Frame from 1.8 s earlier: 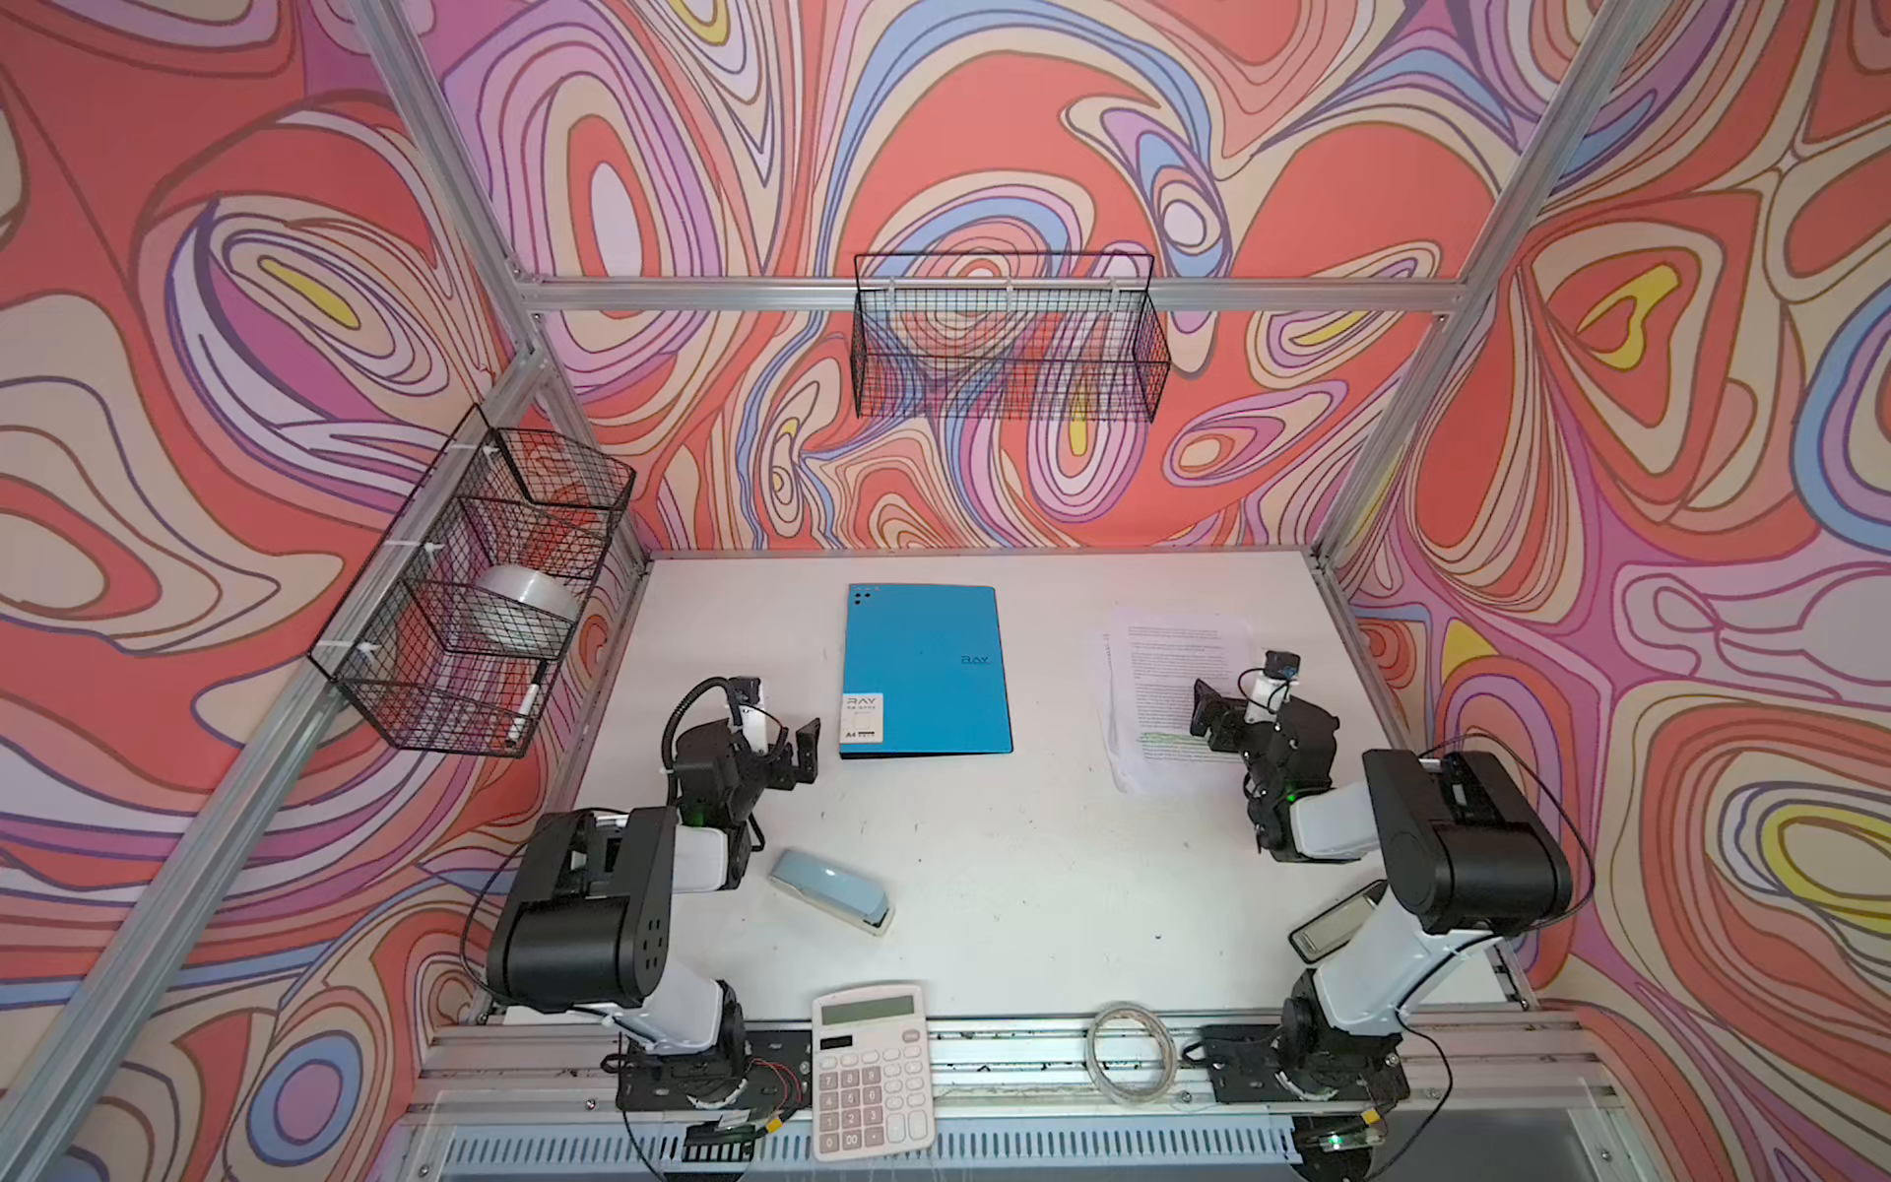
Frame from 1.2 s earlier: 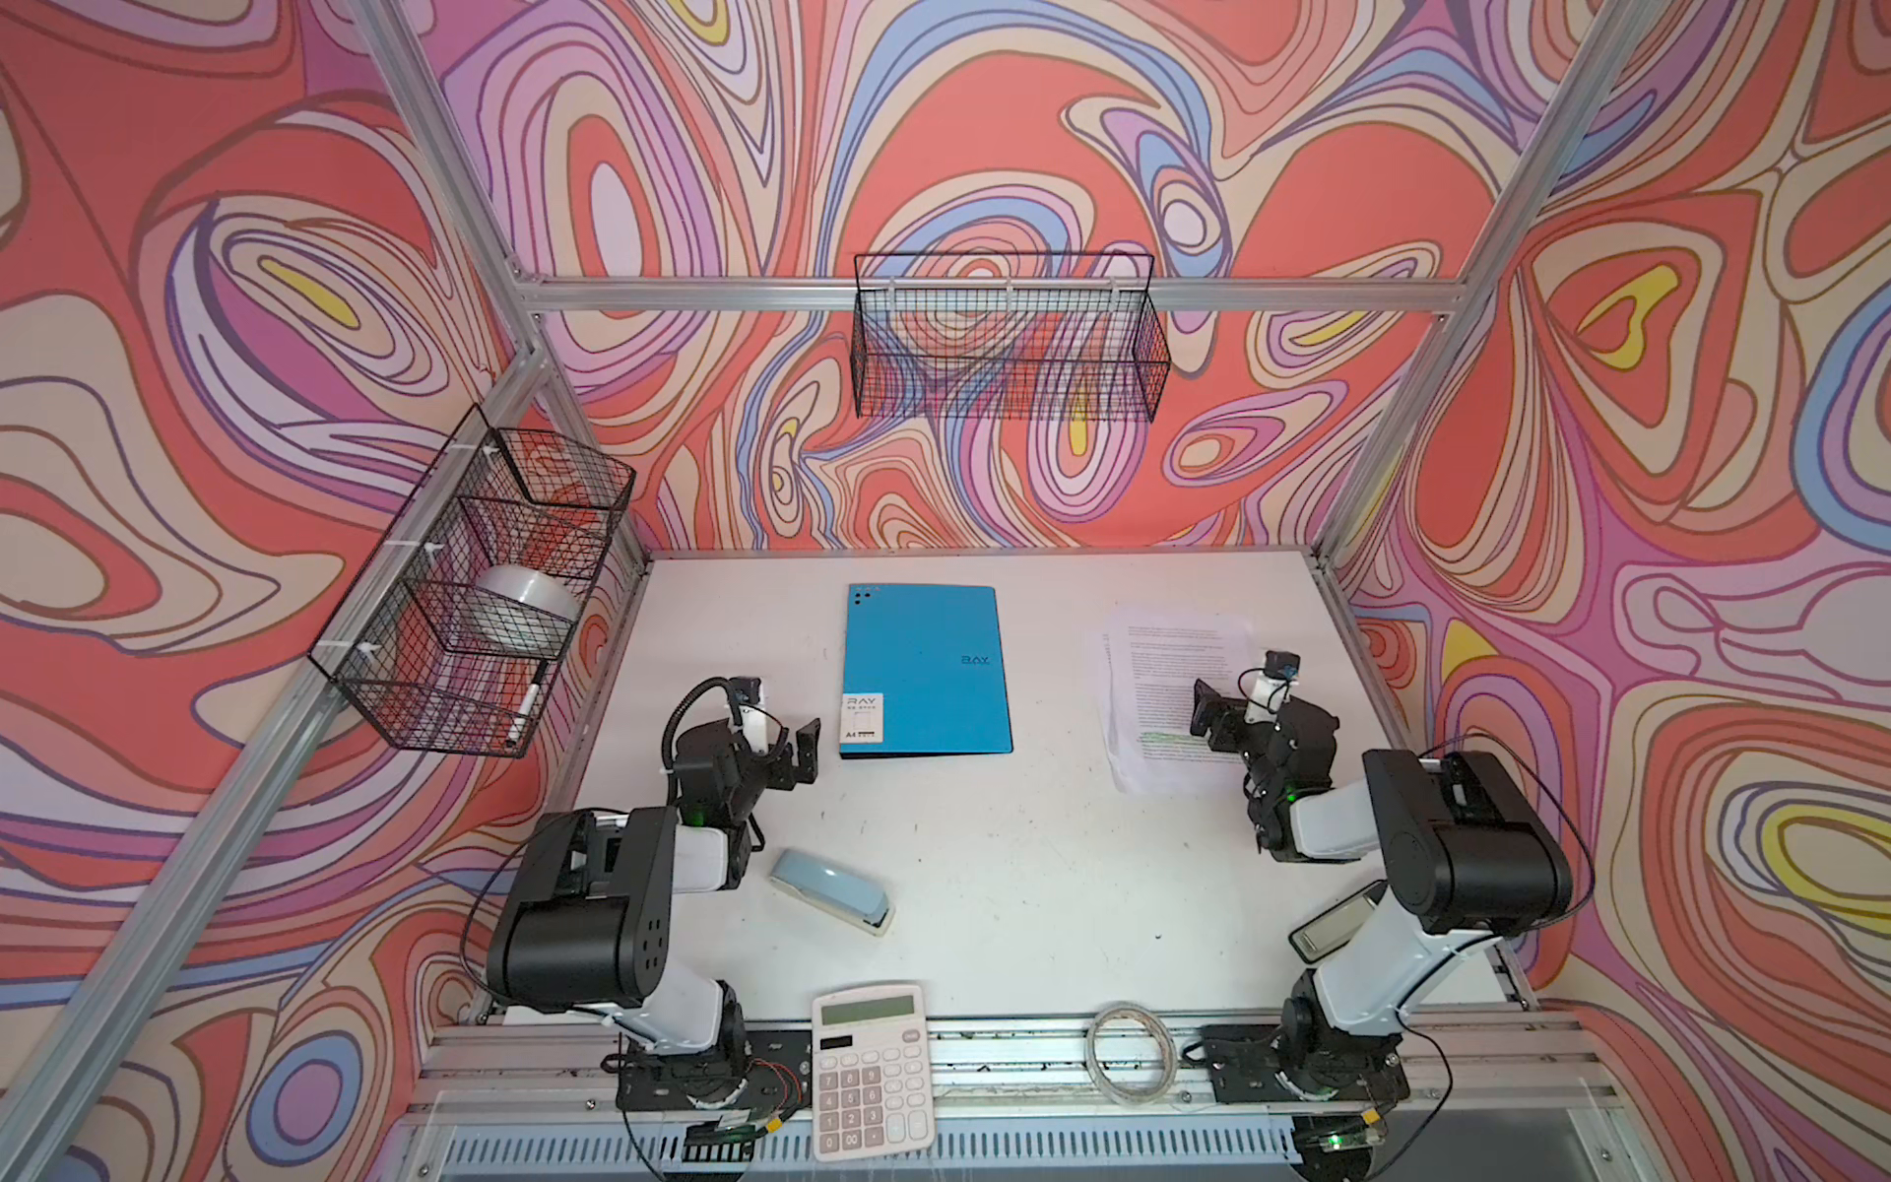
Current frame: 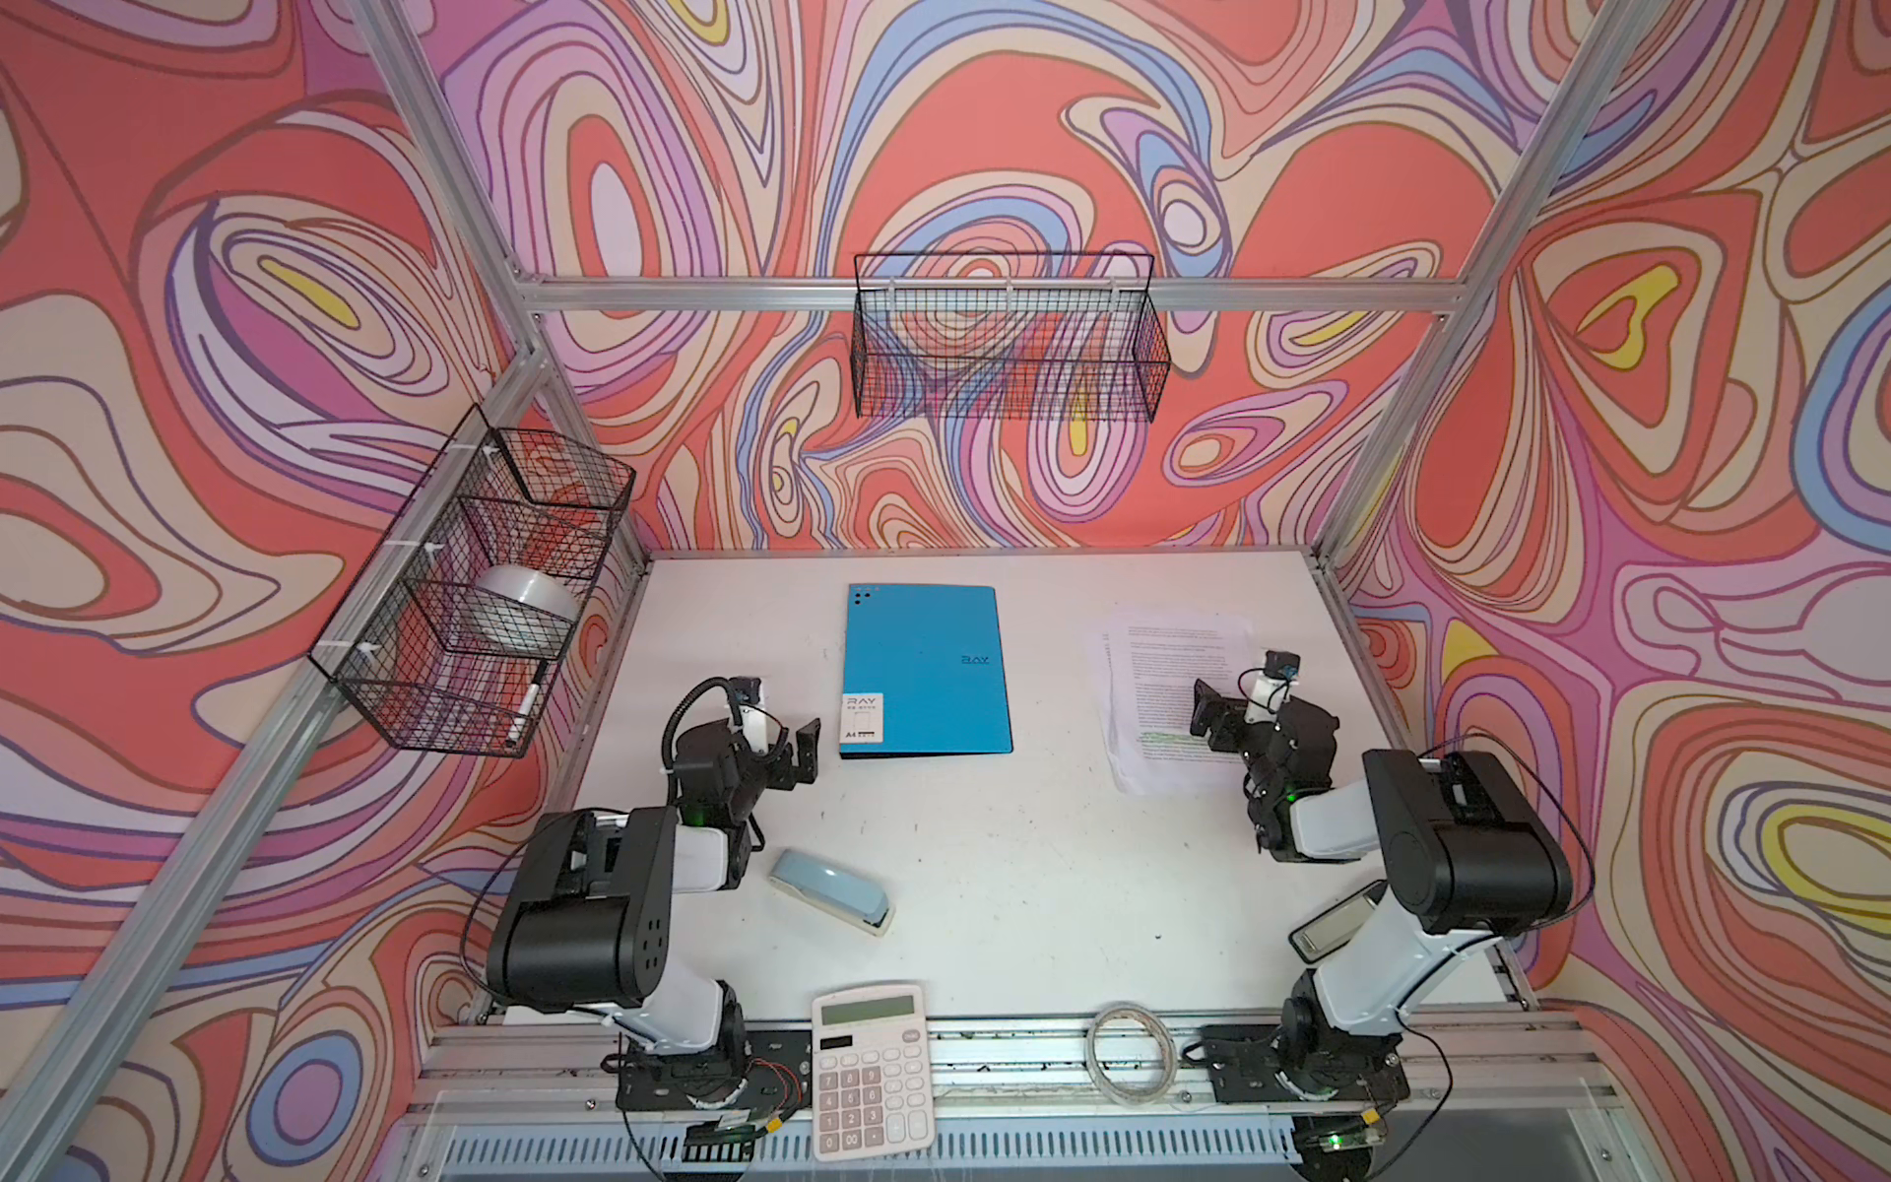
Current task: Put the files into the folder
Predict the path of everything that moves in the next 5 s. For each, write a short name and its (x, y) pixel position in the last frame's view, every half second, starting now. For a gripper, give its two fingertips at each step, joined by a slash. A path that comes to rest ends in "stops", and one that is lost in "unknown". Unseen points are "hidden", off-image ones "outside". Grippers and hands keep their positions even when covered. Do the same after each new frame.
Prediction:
robot's left gripper: (749, 717)/(815, 724) (749, 717)/(815, 724) (750, 716)/(816, 724) (749, 715)/(815, 722) (740, 649)/(810, 659) (788, 631)/(853, 640) (789, 653)/(856, 654) (812, 641)/(876, 633) (821, 663)/(881, 645) (834, 632)/(891, 613) (844, 634)/(899, 617)
robot's right gripper: (1197, 684)/(1262, 689) (1197, 684)/(1262, 689) (1197, 686)/(1263, 693) (1223, 643)/(1294, 655) (1219, 658)/(1280, 691) (1191, 691)/(1236, 726) (1126, 709)/(1171, 733) (1074, 695)/(1121, 712) (1049, 690)/(1094, 707) (1024, 661)/(1068, 676) (1009, 652)/(1050, 666)

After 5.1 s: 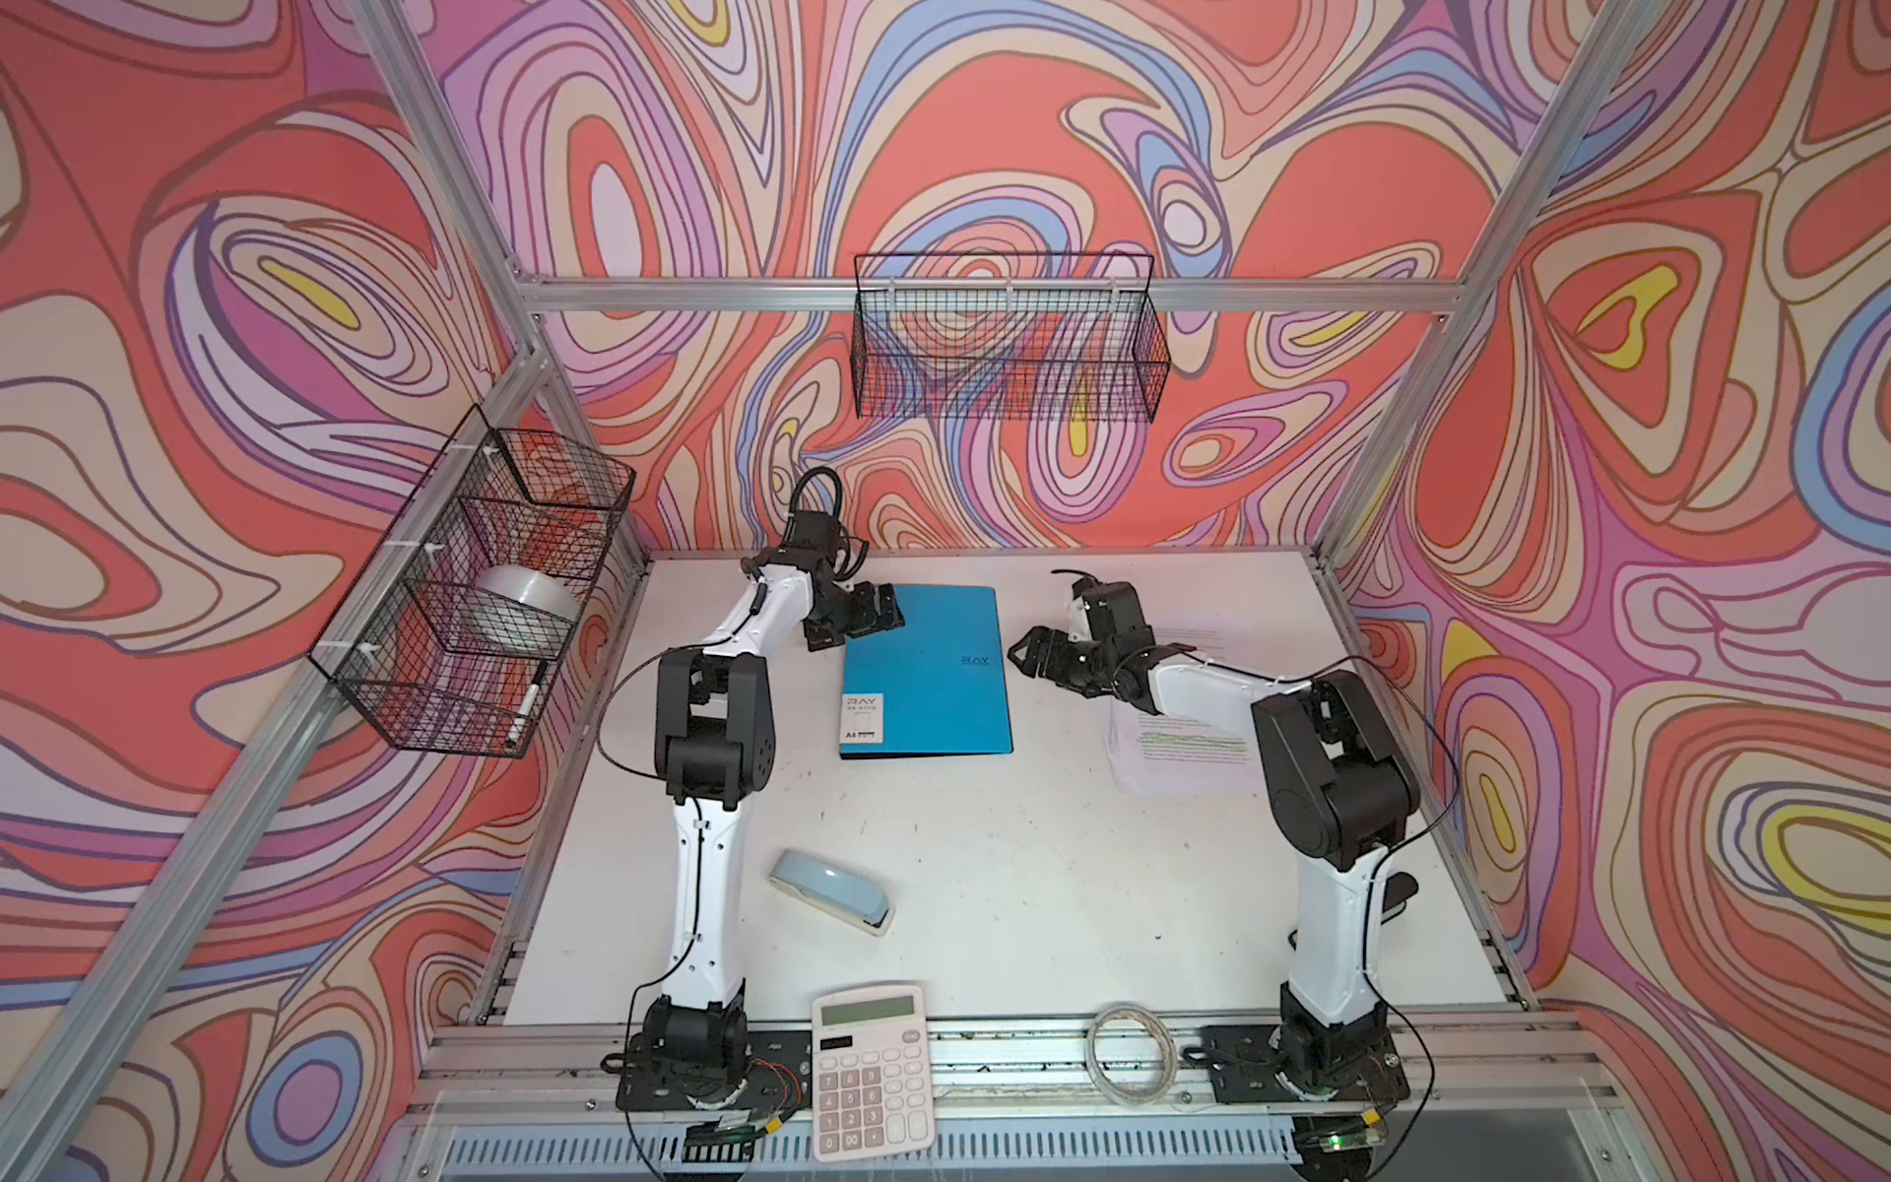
blue folder with black interior: (925, 671) (951, 676) (972, 680) stops
robot's left gripper: (846, 639)/(901, 622) (861, 649)/(914, 631) (894, 672)/(949, 659) (911, 629)/(963, 678) (968, 731)/(968, 804) (976, 716)/(968, 783) (983, 696)/(975, 759) stops
robot's right gripper: (1008, 652)/(1049, 666) (1010, 650)/(1050, 665) (1030, 662)/(1068, 682) (1044, 636)/(1077, 661) (1072, 637)/(1107, 666) (1080, 639)/(1115, 668) stops

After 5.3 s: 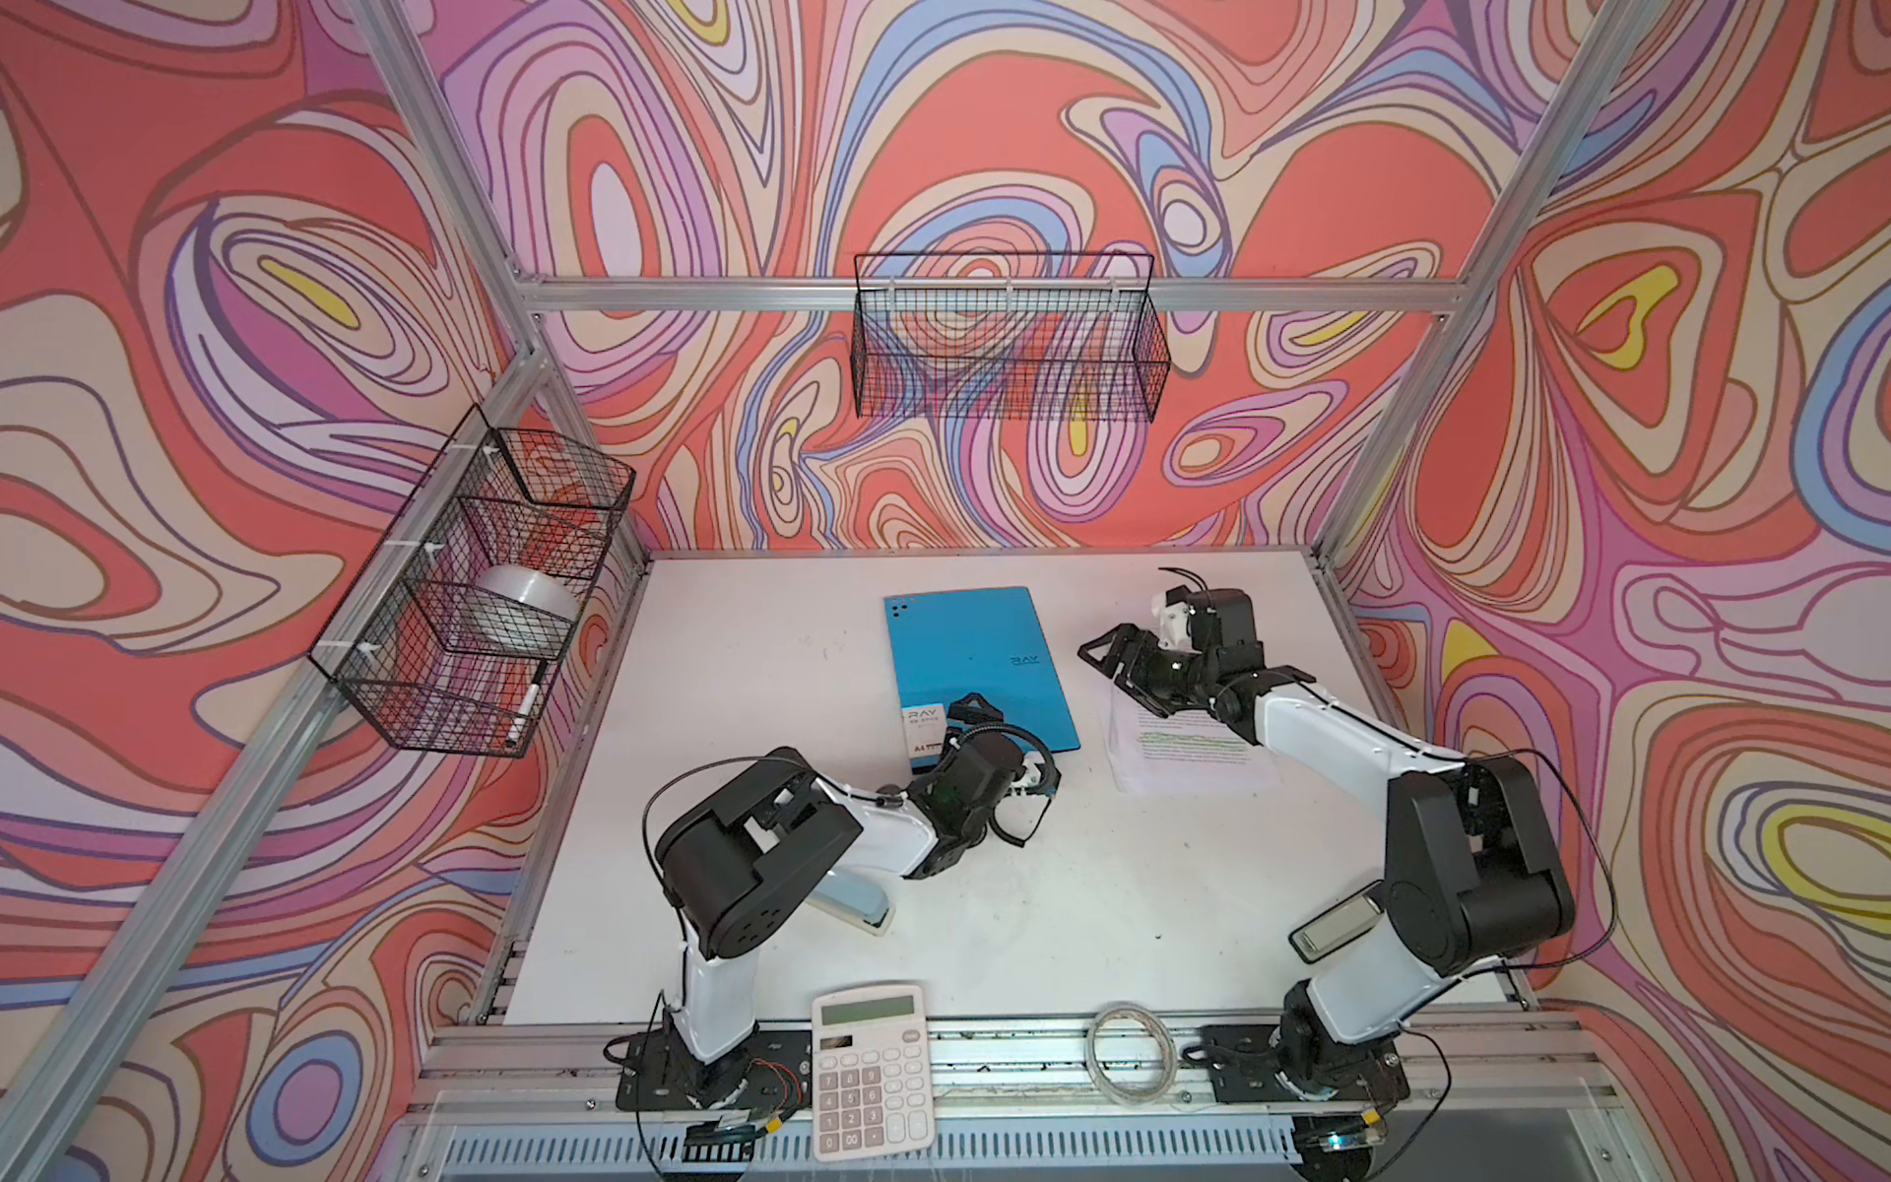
robot's left gripper: (976, 695)/(963, 752) (964, 669)/(958, 727) (958, 664)/(956, 722) (955, 663)/(954, 720) (955, 661)/(954, 719) (953, 662)/(954, 719) (931, 674)/(940, 739) (871, 626)/(928, 683) (827, 635)/(899, 663) (827, 631)/(898, 641) (851, 619)/(916, 619)
robot's right gripper: (1081, 650)/(1115, 678) (1071, 654)/(1105, 682) (1059, 675)/(1091, 704) (1049, 687)/(1078, 716) (1042, 686)/(1064, 714) (1040, 692)/(1051, 712) (1043, 701)/(1044, 704) (1037, 696)/(1037, 697) (1017, 693)/(1018, 694) (984, 697)/(985, 697) (968, 702)/(977, 704)

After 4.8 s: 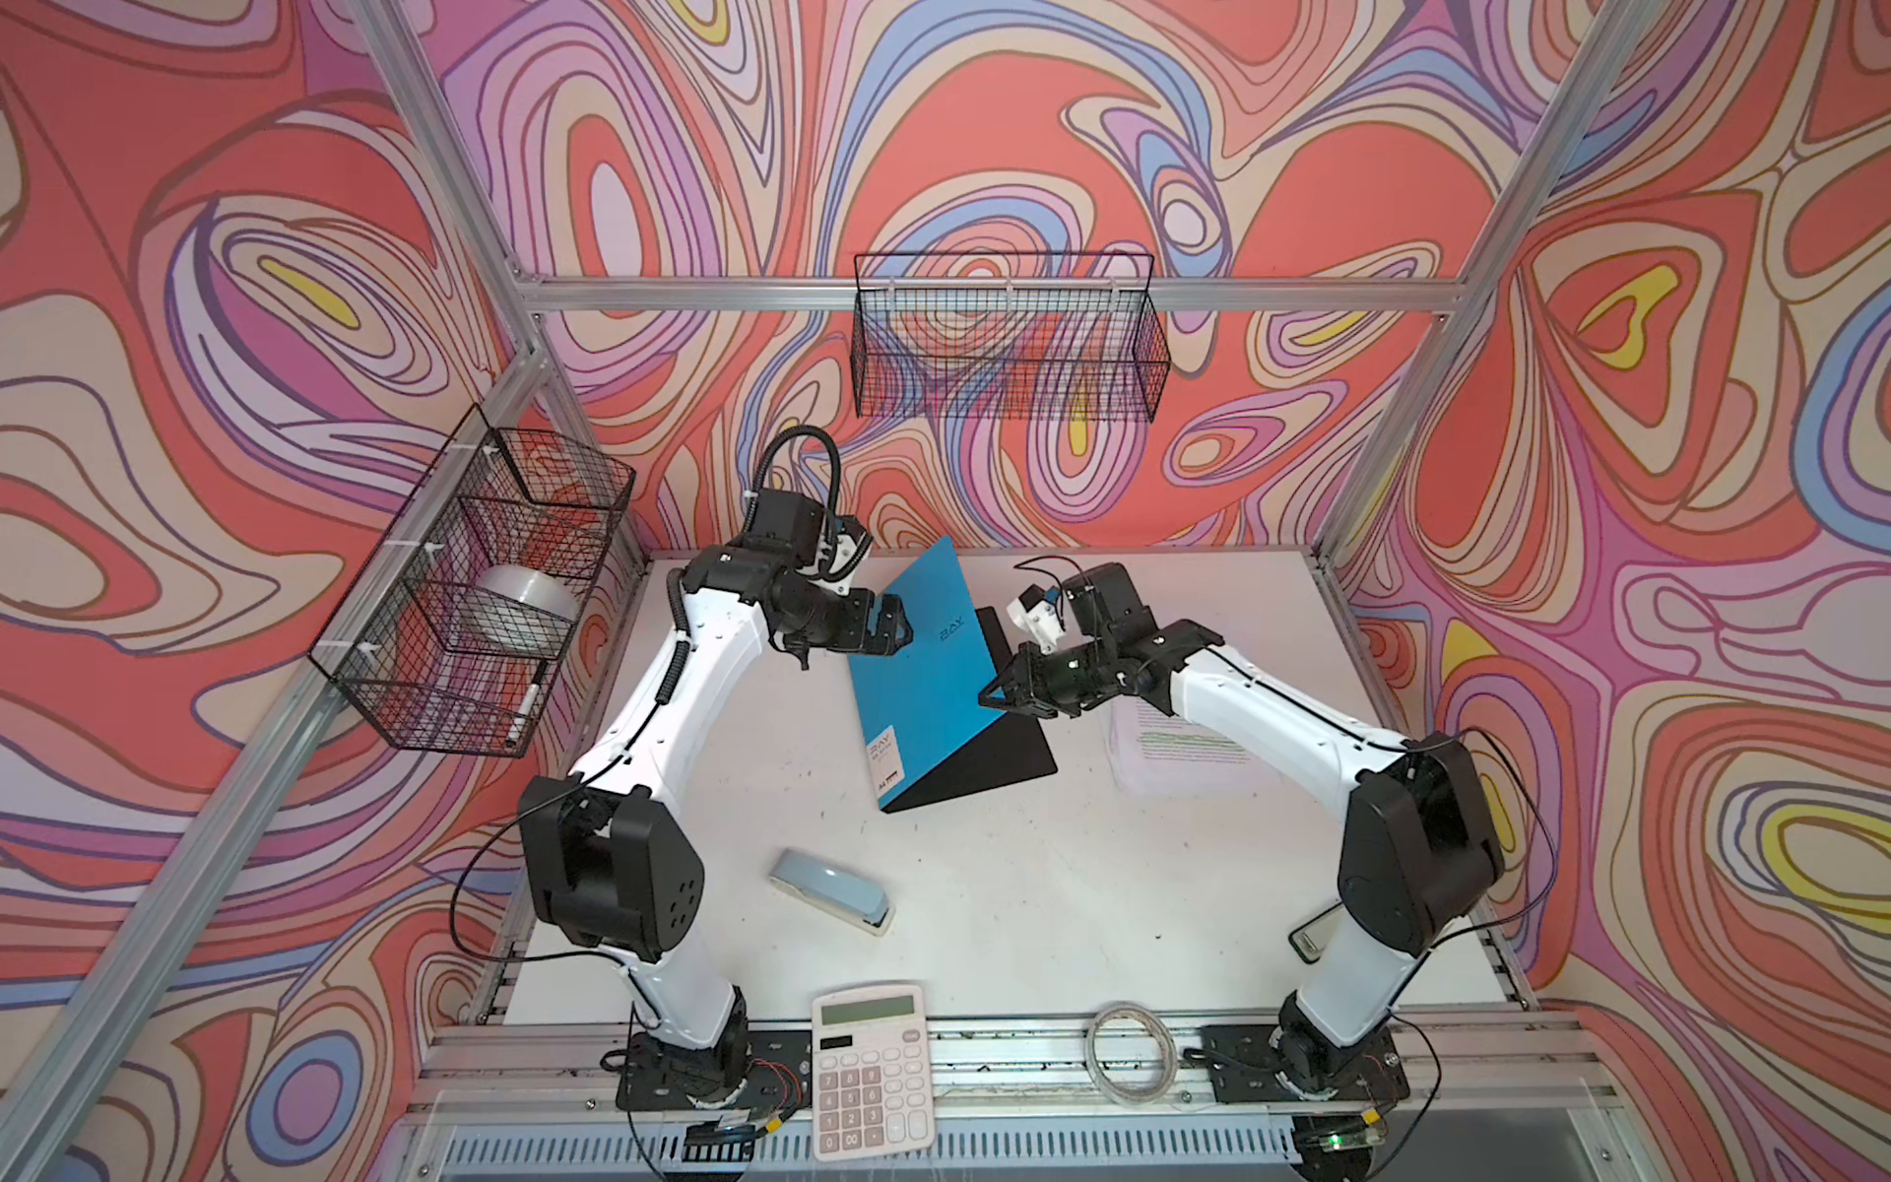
robot's left gripper: (840, 634)/(907, 636) (858, 602)/(923, 598) (855, 600)/(921, 592) (836, 602)/(904, 590) (819, 617)/(875, 604) (802, 625)/(835, 617) (800, 618)/(802, 617) (814, 618)/(815, 618) stops
robot's right gripper: (979, 699)/(984, 701) (950, 697)/(964, 700) (917, 689)/(937, 694) (884, 684)/(907, 689) (854, 684)/(875, 691) (841, 690)/(860, 697) (874, 686)/(897, 689) (929, 703)/(950, 705) (919, 729)/(931, 731) (911, 736)/(921, 738) (913, 743)/(921, 745)

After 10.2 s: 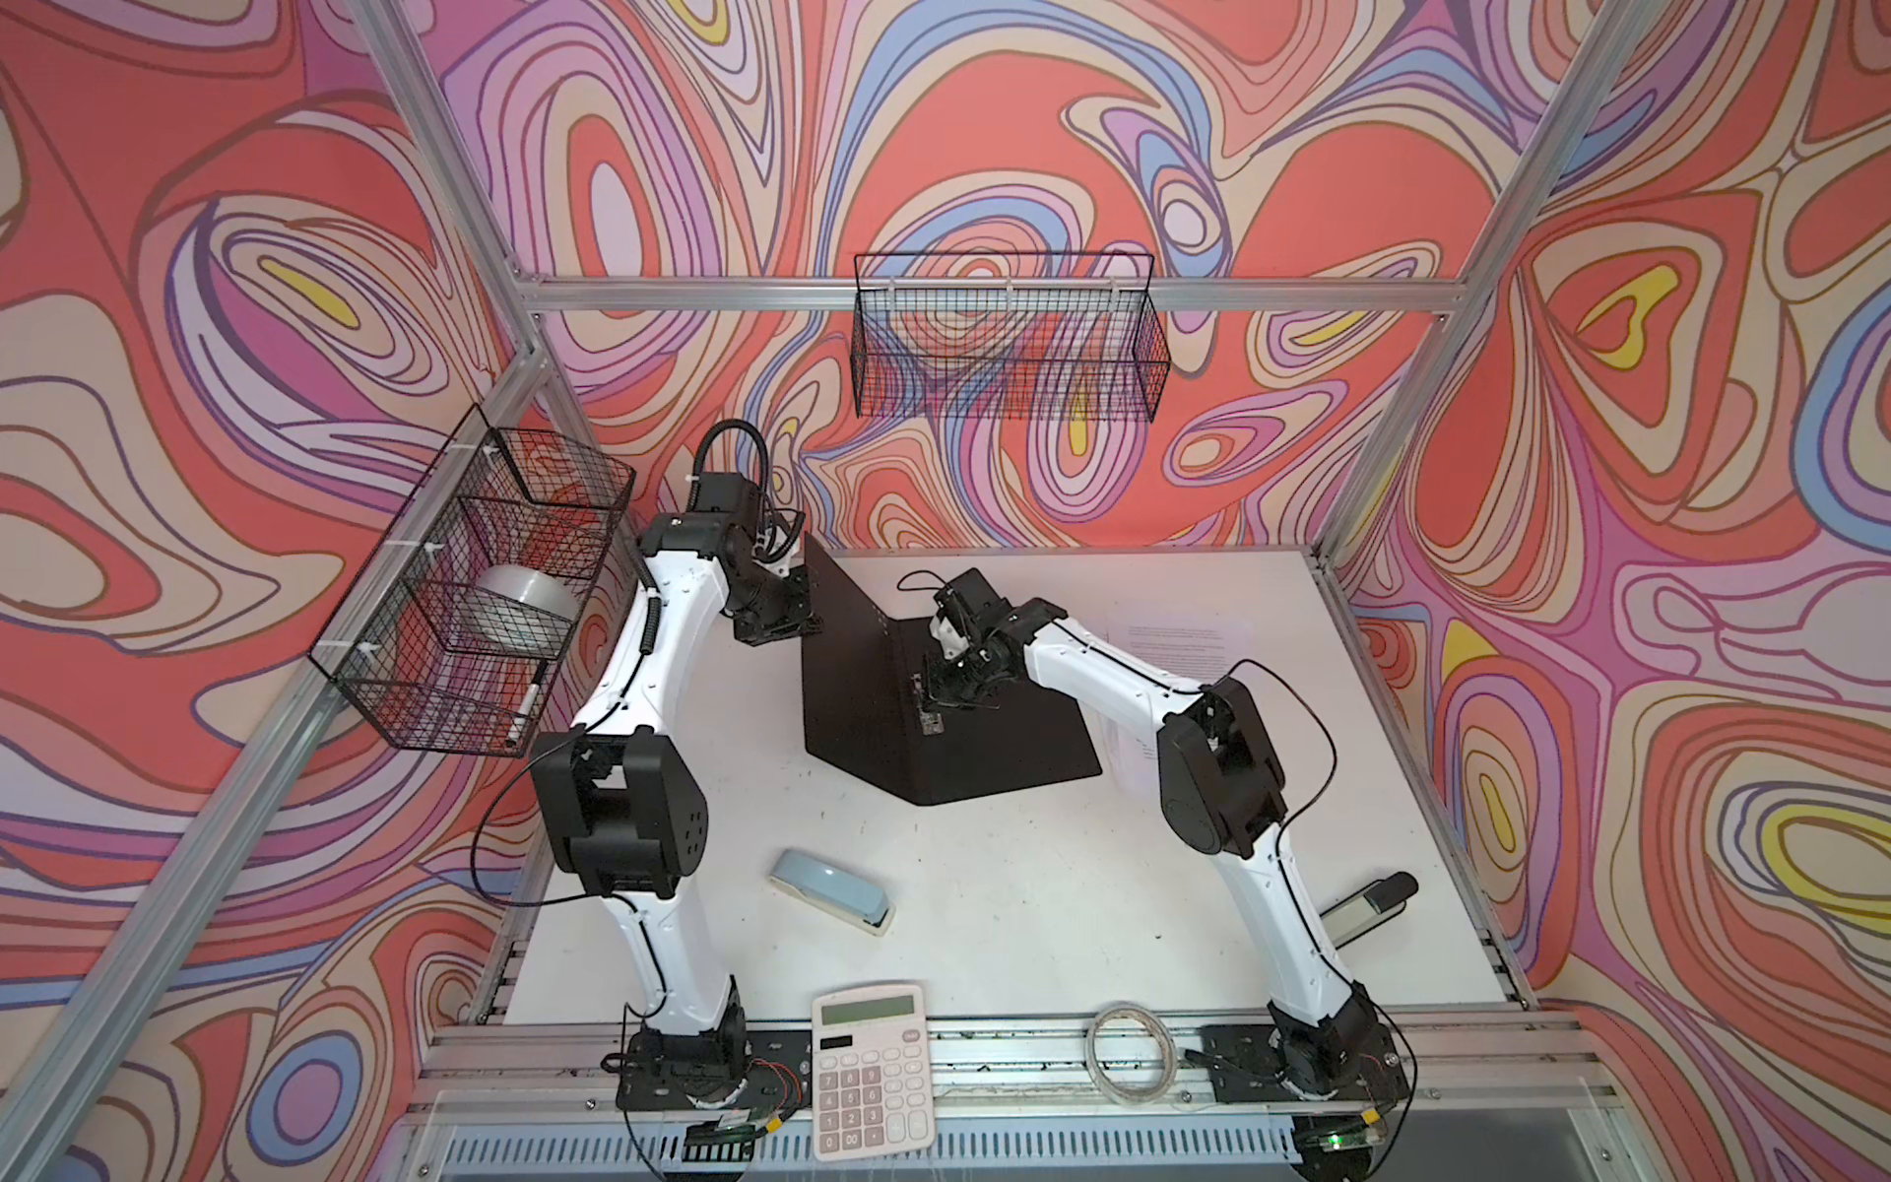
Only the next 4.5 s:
blue folder with black interior: (942, 694) (938, 699) (938, 701) (940, 703) (940, 703) (938, 704) (932, 707) (923, 710) (912, 712) (910, 719)
robot's left gripper: (818, 629)/(820, 628) (819, 630)/(820, 629) (823, 630)/(824, 629) (823, 630)/(824, 630) (823, 631)/(824, 630) (823, 631)/(824, 630) (807, 637)/(808, 637) (788, 645)/(793, 644) (753, 653)/(789, 647) (737, 653)/(791, 644)
robot's right gripper: (927, 705)/(928, 705) (926, 688)/(927, 688) (941, 734)/(948, 734) (907, 710)/(913, 711) (909, 675)/(914, 676) (903, 660)/(915, 664) (937, 619)/(955, 624) (973, 711)/(992, 717) (965, 718)/(986, 725) (948, 698)/(970, 706)

